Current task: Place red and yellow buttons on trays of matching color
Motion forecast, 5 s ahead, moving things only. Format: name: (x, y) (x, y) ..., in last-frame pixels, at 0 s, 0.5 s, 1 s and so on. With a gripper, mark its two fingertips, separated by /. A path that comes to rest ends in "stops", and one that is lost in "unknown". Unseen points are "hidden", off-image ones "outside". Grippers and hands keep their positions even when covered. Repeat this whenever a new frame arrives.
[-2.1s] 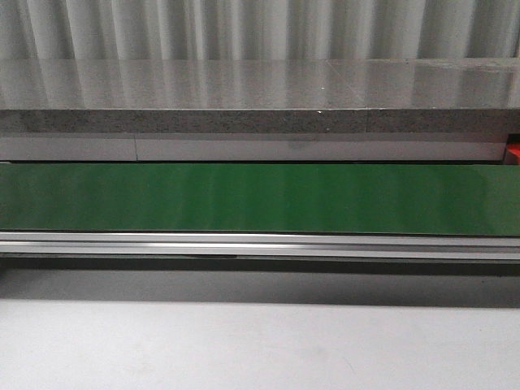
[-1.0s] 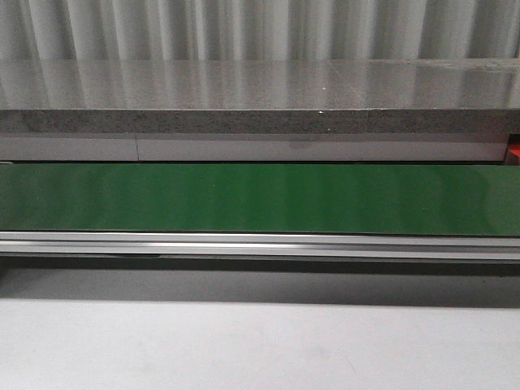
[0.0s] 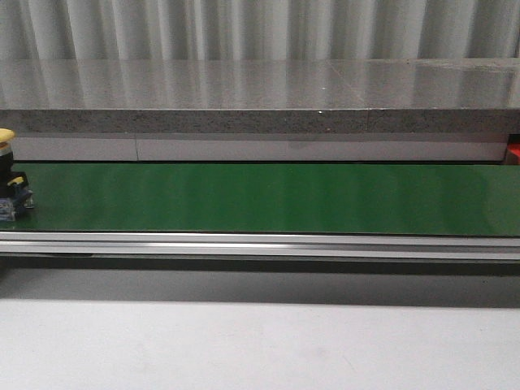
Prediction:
yellow push button: (6, 175) (33, 175) (65, 175) (99, 175) (143, 175) (203, 175) (237, 176) (270, 176) (307, 176) (354, 154) (435, 67)
red push button: hidden hidden hidden hidden hidden (3, 167) (20, 164) (51, 164) (84, 164) (116, 164) (148, 165)
robot's right gripper: outside outside outside outside outside outside outside (464, 56)/(518, 57) (316, 138)/(369, 134) (328, 169)/(354, 164) (497, 34)/outside

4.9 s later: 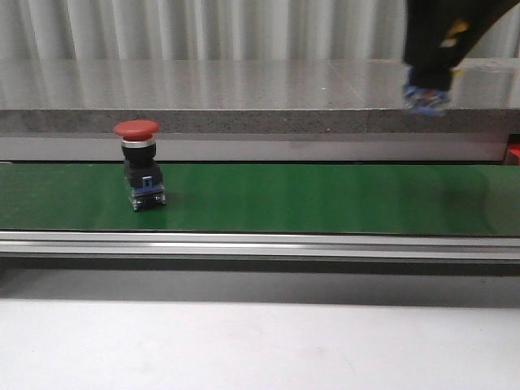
red push button: (141, 165) (173, 165) (205, 165) (242, 165) (280, 165) (312, 165) (344, 165) (378, 166) (411, 165) (430, 148) hidden
robot's right gripper: (442, 58)/(472, 56) outside outside outside outside outside outside (439, 93)/(489, 97) (406, 154)/(449, 155) (425, 145)/(451, 144) outside

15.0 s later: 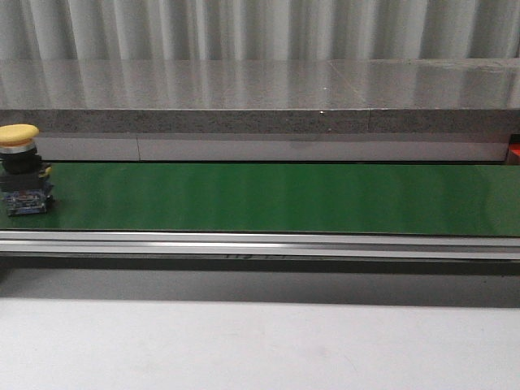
yellow push button: (23, 170) (51, 170) (82, 170) (116, 171) (149, 171) (182, 171) (216, 171) (248, 171) (280, 171) (310, 164) (339, 151)
red push button: hidden hidden hidden hidden hidden hidden (10, 165) (34, 165) (64, 165) (95, 165) (127, 166)
robot's right gripper: outside outside outside outside outside outside outside (518, 28)/outside (362, 98)/(417, 100) (302, 175)/(351, 171) (322, 181)/(354, 177)

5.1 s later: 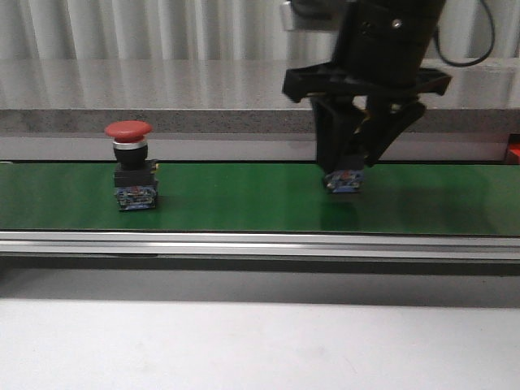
yellow push button: (344, 148) (444, 89) hidden hidden hidden hidden hidden hidden hidden hidden hidden
red push button: (133, 166) (164, 166) (194, 166) (227, 167) (260, 167) (294, 167) (328, 167) (363, 167) (397, 167) (433, 167) (441, 168)
robot's right gripper: (341, 166)/(375, 163) outside outside outside outside outside outside outside (497, 60)/outside (420, 155)/(483, 157) (435, 161)/(469, 161)

